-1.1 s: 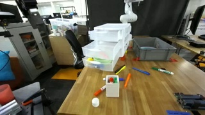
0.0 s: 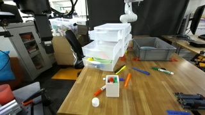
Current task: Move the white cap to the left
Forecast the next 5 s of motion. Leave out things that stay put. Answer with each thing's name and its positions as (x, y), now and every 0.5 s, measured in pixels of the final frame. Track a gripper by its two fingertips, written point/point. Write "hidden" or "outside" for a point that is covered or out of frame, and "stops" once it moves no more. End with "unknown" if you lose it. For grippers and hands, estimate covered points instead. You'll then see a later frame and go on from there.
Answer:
white cap: (95, 102) (95, 102) (95, 102) (95, 102) (95, 102) (95, 102) hidden (95, 102) (97, 104) (94, 97) (87, 89)
gripper: (52, 52)/(48, 48) (68, 71)/(62, 63) (69, 72)/(63, 64) (72, 80)/(66, 70) (81, 102)/(75, 88) (88, 113)/(83, 98) (96, 109)/(88, 96) (97, 106)/(92, 98) (97, 105)/(94, 100) (95, 101)/(92, 97) (89, 79)/(85, 77)

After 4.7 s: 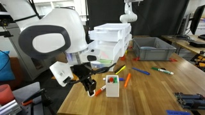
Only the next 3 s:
white cap: (91, 93) (83, 86) (76, 79) (79, 79) (80, 82) stops
gripper: (92, 94)/(88, 91) (83, 75)/(79, 74) (76, 77)/(72, 76) (80, 79)/(76, 78) (81, 82)/(77, 81) (85, 82)/(76, 79) (74, 82)/(67, 76)

